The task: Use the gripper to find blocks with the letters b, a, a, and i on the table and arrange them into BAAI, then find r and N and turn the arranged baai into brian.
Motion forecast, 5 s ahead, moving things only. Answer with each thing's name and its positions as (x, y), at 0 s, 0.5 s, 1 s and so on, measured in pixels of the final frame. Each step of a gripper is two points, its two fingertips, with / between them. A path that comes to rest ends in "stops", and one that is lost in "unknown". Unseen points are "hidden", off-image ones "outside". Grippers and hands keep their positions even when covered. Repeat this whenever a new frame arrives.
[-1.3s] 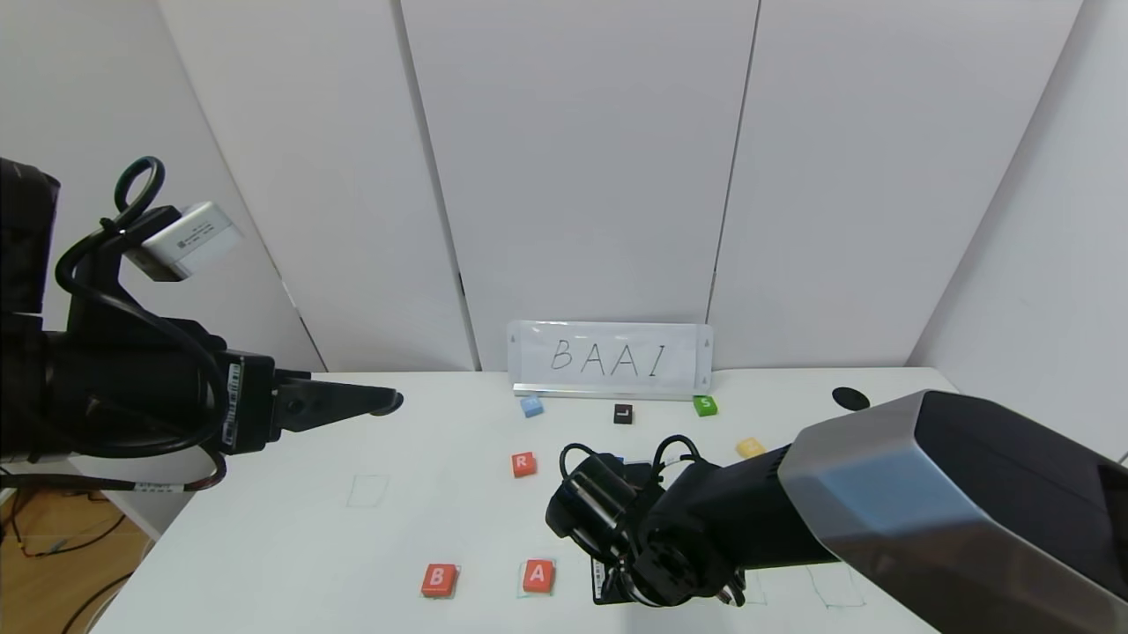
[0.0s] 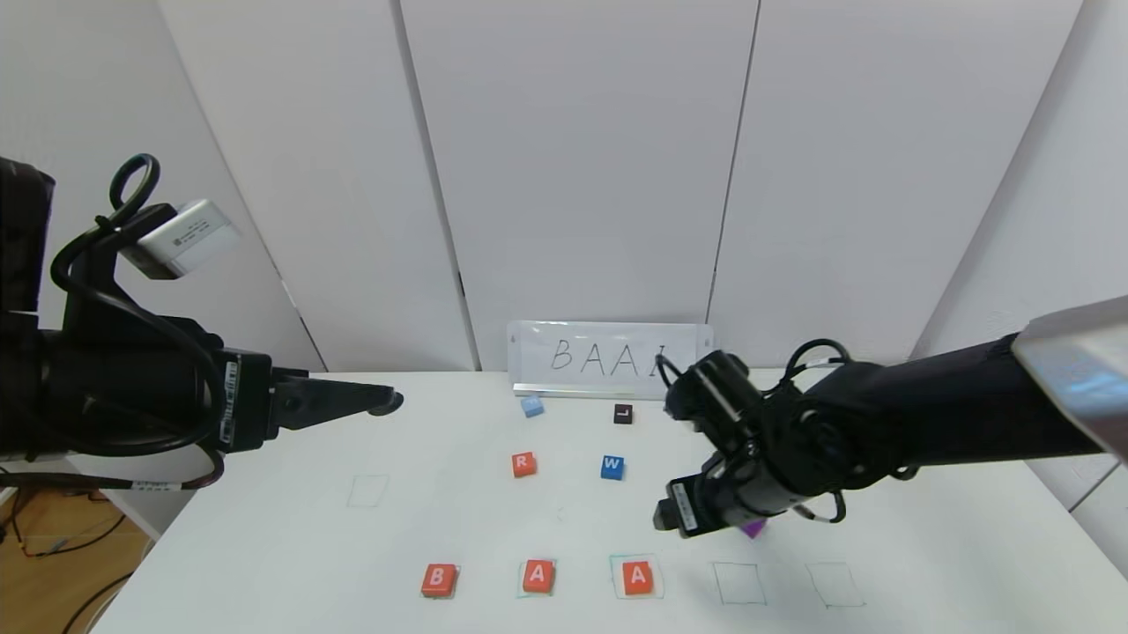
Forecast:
purple letter I block: (751, 523) (751, 523) (751, 523) (751, 523) (750, 523) (745, 526) (748, 528) (766, 551) (753, 566) (745, 576) (743, 581)
robot's left gripper: (302, 382)/(385, 395) (293, 380)/(378, 396) (291, 382)/(375, 398) (292, 383)/(376, 401) (292, 384)/(376, 402) (290, 382)/(374, 401) (291, 384)/(374, 404) (289, 391)/(371, 414) (296, 401)/(376, 427) stops
robot's right gripper: (663, 530)/(735, 513) (724, 525)/(776, 489) (734, 547)/(776, 502) (732, 557)/(772, 512) (735, 547)/(762, 517) (742, 543)/(754, 530) (745, 543)/(755, 528) (770, 574)/(768, 551) (756, 592)/(751, 566) (750, 601)/(745, 575) (748, 604)/(743, 578)

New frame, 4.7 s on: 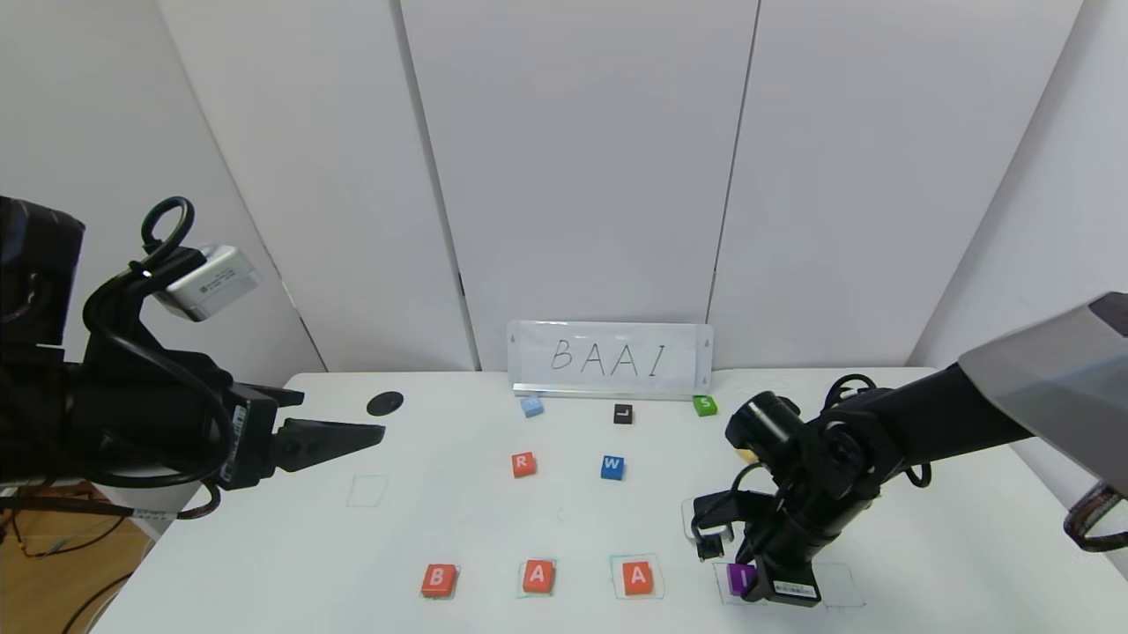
robot's left gripper: (296, 405)/(376, 435) (295, 404)/(375, 434) (295, 404)/(375, 434) (294, 404)/(374, 434) (299, 406)/(378, 436) (249, 392)/(338, 410) (67, 349)/(194, 372) outside outside outside outside
robot's right gripper: (749, 603)/(744, 577) (749, 605)/(743, 579) (750, 607)/(743, 581) (753, 626)/(738, 560) (729, 582)/(750, 515) (818, 472)/(898, 445) (1077, 427)/outside outside stops

